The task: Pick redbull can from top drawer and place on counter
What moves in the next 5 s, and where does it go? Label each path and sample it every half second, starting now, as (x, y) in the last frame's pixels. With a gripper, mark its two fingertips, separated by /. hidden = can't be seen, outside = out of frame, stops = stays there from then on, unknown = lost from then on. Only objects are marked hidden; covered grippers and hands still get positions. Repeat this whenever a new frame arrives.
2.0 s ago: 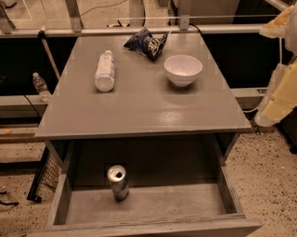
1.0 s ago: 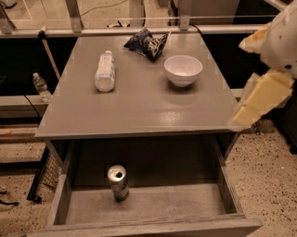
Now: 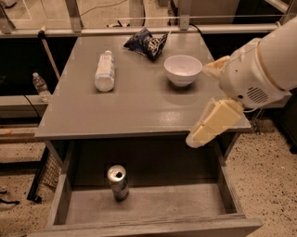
robot gripper with yellow fingers: (190, 144)/(203, 69) (173, 177)/(188, 99) (166, 194)/(183, 118) (163, 195)/(180, 121) (153, 202)/(170, 131) (140, 208)/(156, 139) (124, 210)/(140, 144) (115, 209)/(131, 147) (108, 210)/(124, 150) (107, 207)/(124, 151) (105, 196)/(116, 159)

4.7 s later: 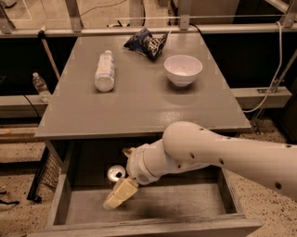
Red Bull can: (118, 183) (118, 183) (121, 180) (127, 176) (136, 168) (137, 163) (138, 152) (139, 135) (140, 108) (138, 105) (136, 97)
robot gripper with yellow fingers: (106, 206)/(123, 151) (105, 191)/(113, 163) (107, 184)/(113, 164) (112, 180)/(117, 159) (120, 173)/(125, 150) (120, 168)/(125, 144) (119, 158)/(124, 134) (119, 140)/(124, 116) (120, 111)/(125, 88) (118, 106)/(124, 85) (118, 96)/(124, 76)

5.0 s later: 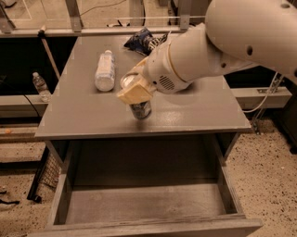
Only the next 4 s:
Red Bull can: (136, 97) (139, 95) (142, 92) (141, 92) (140, 91) (143, 90) (147, 91) (150, 91) (150, 91)
robot gripper with yellow fingers: (118, 96)/(124, 76) (122, 89)/(129, 73) (126, 82)/(133, 70) (124, 82)/(131, 70) (123, 81)/(130, 69) (119, 87)/(135, 65) (116, 92)/(141, 58) (120, 94)/(151, 50) (138, 86)/(166, 46)

